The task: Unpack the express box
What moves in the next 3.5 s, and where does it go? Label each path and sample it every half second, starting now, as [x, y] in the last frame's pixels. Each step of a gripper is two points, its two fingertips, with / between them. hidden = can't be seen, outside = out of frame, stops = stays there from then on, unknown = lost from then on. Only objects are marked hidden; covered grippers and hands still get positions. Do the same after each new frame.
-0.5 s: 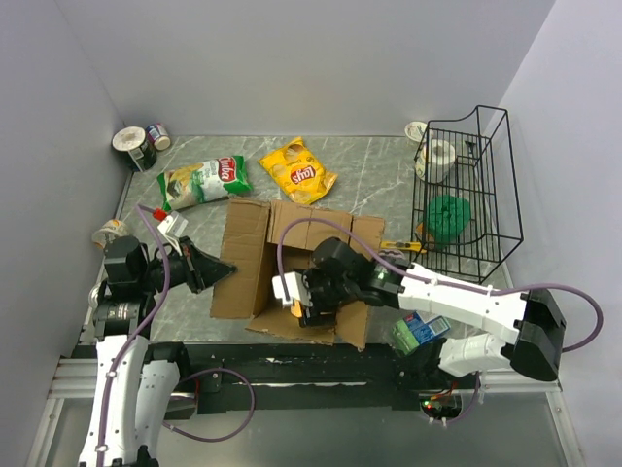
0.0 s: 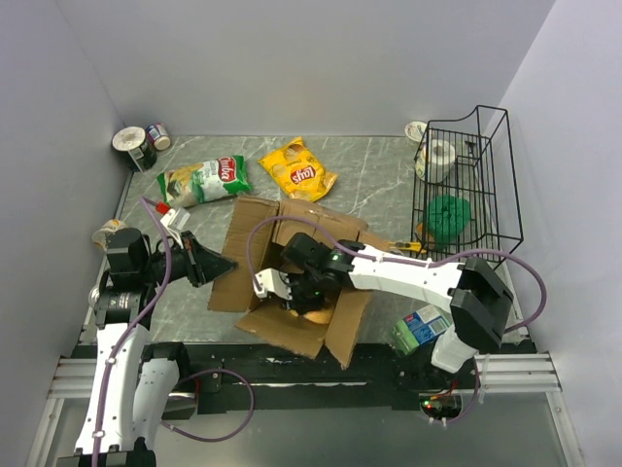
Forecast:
open cardboard box: [294, 277] [283, 257] [271, 236] [263, 224] [261, 226] stops
round yellow sponge: [314, 308] [342, 294] [371, 279] [386, 275] [379, 285] [373, 294] stops
robot's left gripper: [236, 262]/[236, 262] [233, 256]/[233, 256] [212, 229]/[212, 229] [202, 230]/[209, 229] [183, 211]/[211, 213] [172, 205]/[202, 204] [161, 180]/[191, 175] [132, 109]/[167, 107]
robot's right gripper: [299, 312]/[298, 305] [297, 254]/[297, 254] [373, 217]/[373, 217] [371, 264]/[372, 263] [361, 235]/[390, 209] [396, 233]/[433, 215] [414, 205]/[455, 187] [468, 136]/[524, 125]

